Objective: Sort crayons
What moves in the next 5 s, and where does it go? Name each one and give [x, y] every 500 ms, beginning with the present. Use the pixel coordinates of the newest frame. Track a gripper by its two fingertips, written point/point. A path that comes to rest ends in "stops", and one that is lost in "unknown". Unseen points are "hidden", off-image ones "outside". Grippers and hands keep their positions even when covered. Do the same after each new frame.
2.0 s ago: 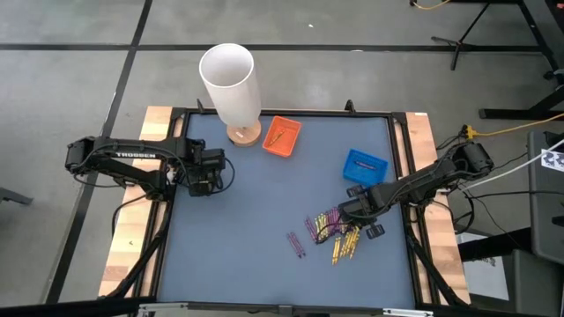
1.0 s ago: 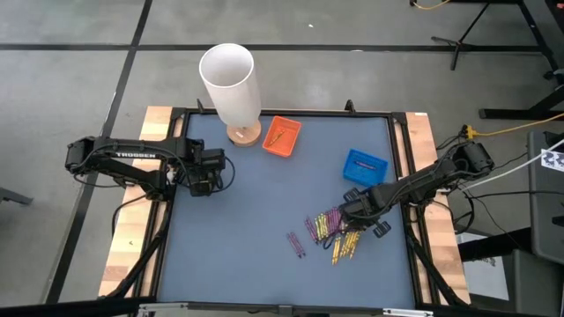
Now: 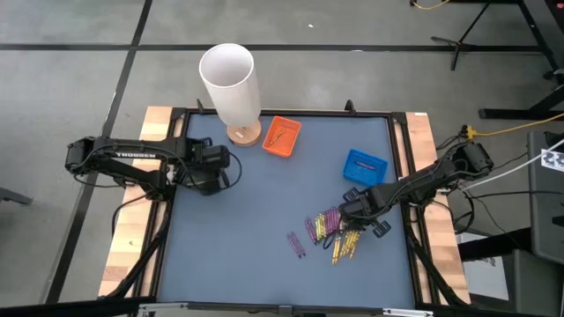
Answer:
robot's left gripper: [217, 166]/[218, 172] [243, 171]/[243, 176] [252, 180]/[252, 186] [258, 193]/[257, 199] [269, 208]/[268, 214] [282, 226]/[280, 232] [290, 234]/[288, 240] [297, 240]/[294, 246] stops
robot's right gripper: [361, 218]/[360, 217] [358, 216]/[357, 214] [357, 200]/[356, 198] [361, 184]/[361, 182] [365, 174]/[366, 173] [367, 169]/[367, 167] [365, 173]/[367, 166] [362, 173]/[364, 166] [356, 172]/[358, 165] stops

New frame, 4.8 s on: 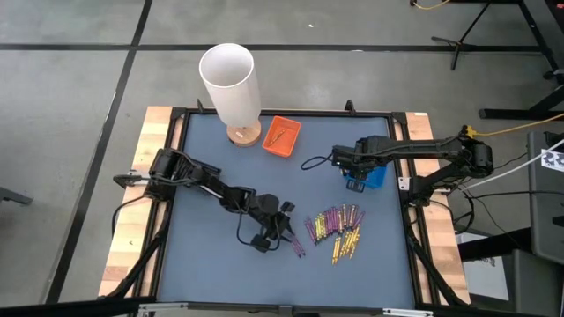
purple crayon: [293, 246] [294, 246] [294, 244] [299, 234] [305, 221] [310, 208] [313, 203] [313, 203] [314, 202] stops
robot's left gripper: [294, 237]/[291, 242] [293, 240]/[289, 245] [291, 242]/[289, 245] [291, 243]/[291, 243] [302, 229]/[301, 230] [311, 207]/[310, 208] [311, 202]/[311, 203] [311, 202]/[311, 203] [313, 202]/[312, 202] [313, 201]/[312, 202] [313, 201]/[311, 208]
robot's right gripper: [356, 172]/[358, 165] [356, 172]/[358, 165] [356, 172]/[358, 165] [357, 174]/[360, 168] [338, 187]/[339, 181] [323, 192]/[324, 186] [321, 206]/[321, 198] [321, 209]/[322, 201] stops

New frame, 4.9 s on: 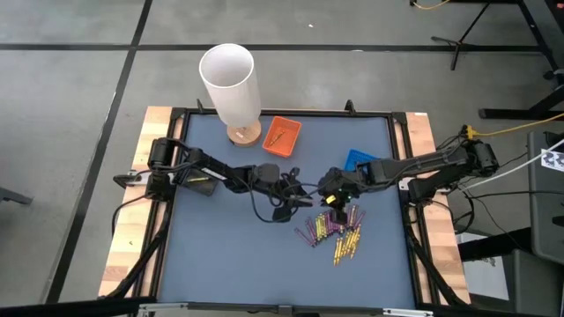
purple crayon: [314, 202] [331, 197] [341, 190] [350, 183] [360, 175] stops
robot's left gripper: [313, 201]/[312, 206] [313, 201]/[311, 208] [313, 201]/[311, 208] [313, 201]/[311, 208] [313, 203]/[311, 210] [312, 205]/[310, 212] [311, 206]/[310, 213] [311, 209]/[309, 216] stops
robot's right gripper: [322, 205]/[322, 205] [339, 197]/[339, 195] [357, 182]/[358, 180] [365, 173]/[366, 171] [366, 174]/[367, 169] [362, 183]/[363, 176] [346, 228]/[346, 221] [357, 250]/[354, 243] [358, 254]/[354, 248] stops

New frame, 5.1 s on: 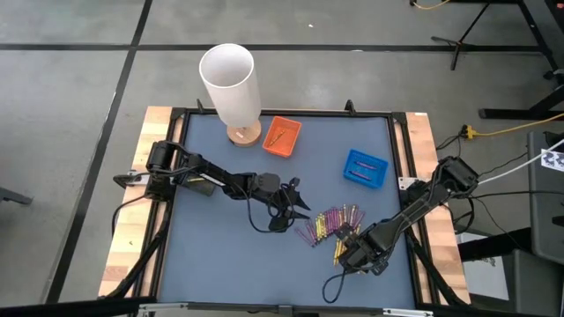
yellow crayon: hidden hidden hidden hidden hidden [334, 249] [320, 220] [299, 166] [290, 143] [287, 141] [281, 140]
robot's left gripper: [311, 212]/[309, 218] [311, 212]/[309, 218] [311, 212]/[309, 218] [311, 212]/[309, 218] [311, 211]/[309, 218] [304, 205]/[301, 212] [273, 202]/[270, 209] [265, 203]/[262, 210] [267, 194]/[265, 202] stops
robot's right gripper: [356, 255]/[352, 250] [357, 254]/[352, 250] [356, 253]/[353, 250] [355, 252]/[354, 251] [351, 253]/[351, 253] [334, 237]/[333, 236] [308, 197]/[307, 196] [288, 152]/[288, 151] [289, 140]/[288, 139] stops

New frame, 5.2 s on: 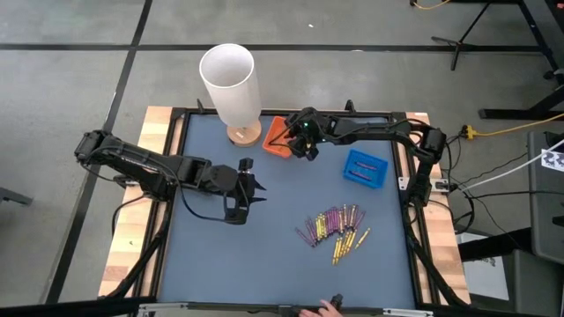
robot's left gripper: [267, 192]/[266, 199] [272, 192]/[271, 200] [281, 204]/[279, 212] [296, 216]/[294, 223] [311, 215]/[309, 223] [328, 215]/[325, 222] [328, 215]/[325, 221] [321, 222]/[318, 227] [318, 223]/[314, 228] stops
robot's right gripper: [288, 142]/[285, 137] [295, 145]/[292, 140] [323, 175]/[323, 168] [350, 198]/[350, 191] [358, 202]/[360, 195] [366, 195]/[368, 188] [368, 186]/[371, 179] stops

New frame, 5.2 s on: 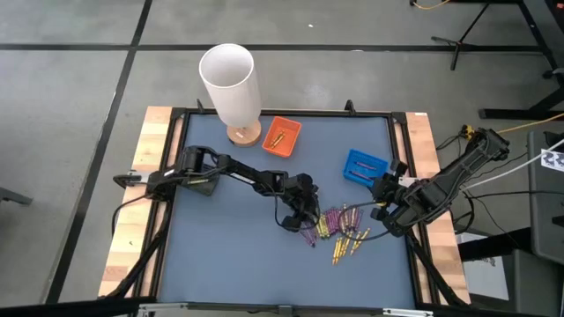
yellow crayon: [319, 227] [319, 226] [319, 225] [320, 224] [320, 224] [320, 220] [323, 216] [327, 212] [325, 199] [320, 179] [315, 159]
robot's left gripper: [317, 217]/[314, 223] [317, 217]/[314, 222] [314, 218]/[312, 222] [313, 216]/[311, 219] [313, 217]/[311, 220] [312, 217]/[312, 219] [312, 219]/[312, 220] [317, 216]/[317, 217] [338, 187]/[338, 187] [338, 172]/[337, 173] [306, 159]/[306, 160]

